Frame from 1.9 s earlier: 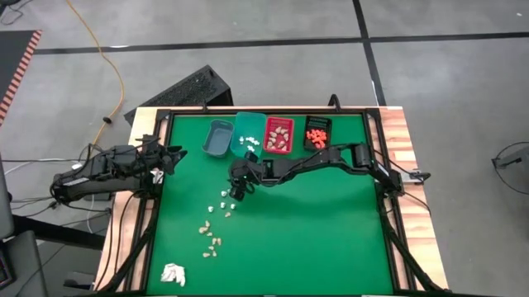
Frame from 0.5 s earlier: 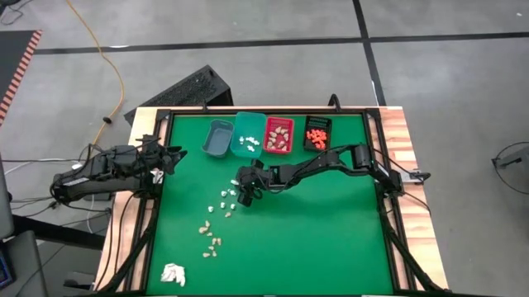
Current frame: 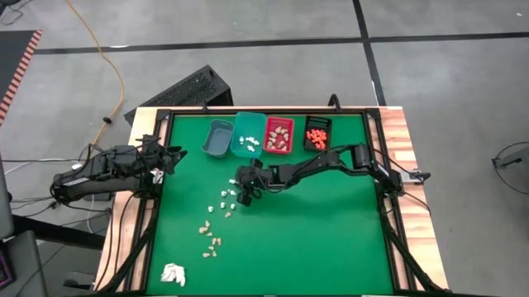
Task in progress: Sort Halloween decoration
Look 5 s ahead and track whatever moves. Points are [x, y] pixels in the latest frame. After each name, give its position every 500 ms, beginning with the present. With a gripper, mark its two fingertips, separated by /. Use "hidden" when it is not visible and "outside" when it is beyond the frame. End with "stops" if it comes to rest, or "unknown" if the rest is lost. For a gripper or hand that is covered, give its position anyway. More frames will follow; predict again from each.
small white skull decoration: [233, 181] [238, 169] [243, 156] [246, 146] [246, 146] [246, 145] [246, 145] [246, 145] hidden hidden hidden
small white skull decoration: [224, 194] [224, 194] [224, 194] [224, 194] [224, 194] [224, 194] [223, 190] [221, 172] hidden [247, 143] hidden
robot's right gripper: [236, 183]/[236, 182] [227, 157]/[227, 156] [246, 131]/[247, 130] [240, 143]/[244, 138] [217, 188]/[218, 179] [220, 197]/[221, 189] [222, 195]/[223, 191] [219, 174]/[219, 173] [245, 134]/[246, 132] [247, 136]/[249, 131] [230, 174]/[231, 166]

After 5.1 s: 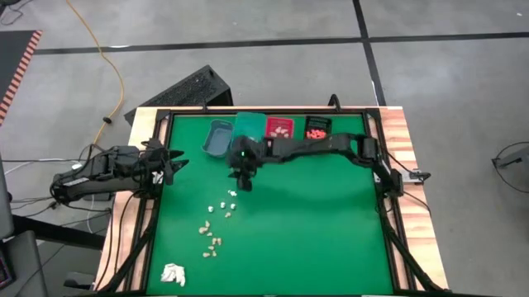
small white skull decoration: [232, 193] [232, 193] [232, 193] [232, 193] [232, 193] [233, 192] [234, 183] [238, 157] [241, 136] [242, 139] hidden
robot's right gripper: [229, 176]/[229, 168] [230, 193]/[231, 184] [230, 192]/[232, 184] [230, 194]/[232, 185] [233, 197]/[235, 189] [236, 194]/[237, 190] [234, 187]/[234, 185] [233, 150]/[234, 148] [245, 138]/[246, 136] [246, 138]/[249, 134] [231, 173]/[231, 166]

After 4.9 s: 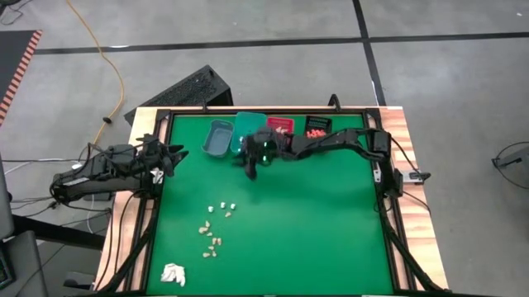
small white skull decoration: [233, 206] [233, 206] [234, 207] [239, 210] [237, 208] [237, 208] [234, 208] hidden [245, 147] hidden [245, 148]
robot's right gripper: [232, 165]/[233, 159] [231, 208]/[229, 200] [232, 212]/[230, 205] [235, 211]/[234, 203] [238, 209]/[239, 201] [241, 211]/[241, 209] [232, 203]/[232, 203] [225, 160]/[225, 160] [240, 134]/[240, 134] [237, 141]/[241, 136] [217, 192]/[217, 185]

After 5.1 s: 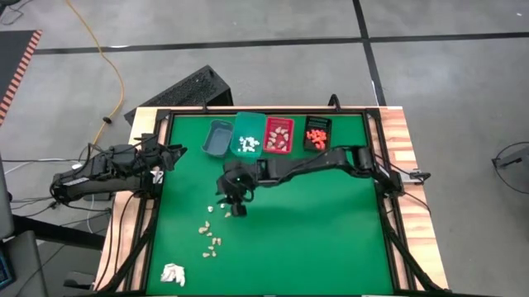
robot's right gripper: [217, 201]/[216, 194] [217, 205]/[217, 198] [217, 209]/[218, 202] [220, 210]/[221, 203] [228, 206]/[229, 203] [218, 192]/[218, 192] [224, 201]/[226, 195] [226, 207]/[230, 200] [230, 201]/[230, 200] [217, 180]/[217, 180] [233, 134]/[233, 134]

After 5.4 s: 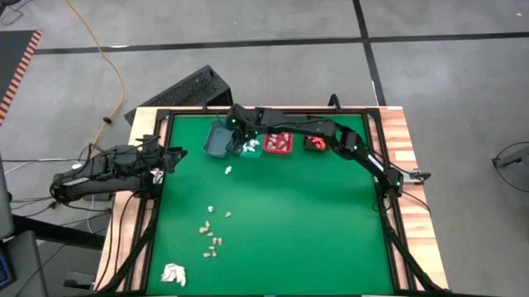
robot's right gripper: [233, 140]/[233, 140] [224, 168]/[224, 168] [223, 175]/[222, 166] [227, 168]/[227, 160] [227, 176]/[227, 167] [228, 175]/[229, 173] [218, 167]/[218, 167] [236, 129]/[236, 129] [225, 155]/[225, 155] [244, 171]/[244, 171] [258, 163]/[258, 163]

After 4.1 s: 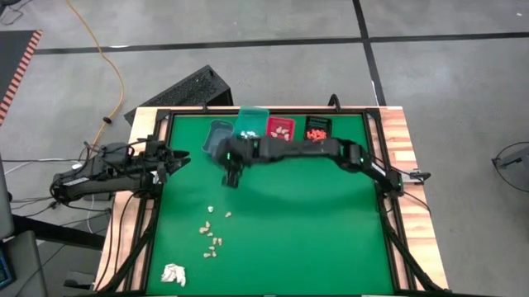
robot's right gripper: [223, 162]/[223, 162] [251, 164]/[251, 164] [254, 164]/[254, 164] [231, 167]/[234, 164] [222, 171]/[230, 162] [223, 163]/[232, 155] [230, 163]/[234, 159] [226, 174]/[226, 174] [229, 149]/[229, 148] [250, 121]/[251, 120] [251, 128]/[255, 123]

